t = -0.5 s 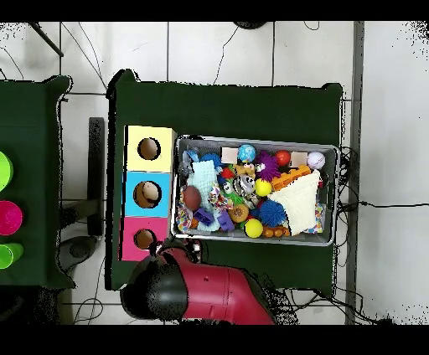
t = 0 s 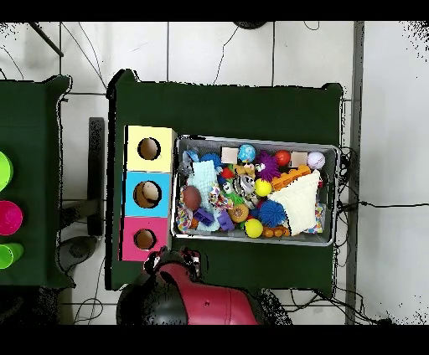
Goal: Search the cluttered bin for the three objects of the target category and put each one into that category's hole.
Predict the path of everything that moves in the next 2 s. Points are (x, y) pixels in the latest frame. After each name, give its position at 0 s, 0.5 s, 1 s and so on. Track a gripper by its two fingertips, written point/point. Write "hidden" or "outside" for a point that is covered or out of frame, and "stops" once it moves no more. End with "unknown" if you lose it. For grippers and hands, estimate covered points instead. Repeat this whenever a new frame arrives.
gripper: (174, 247)/(191, 247) (180, 241)/(197, 242) (180, 241)/(197, 241) (169, 237)/(185, 237) (160, 231)/(176, 229)

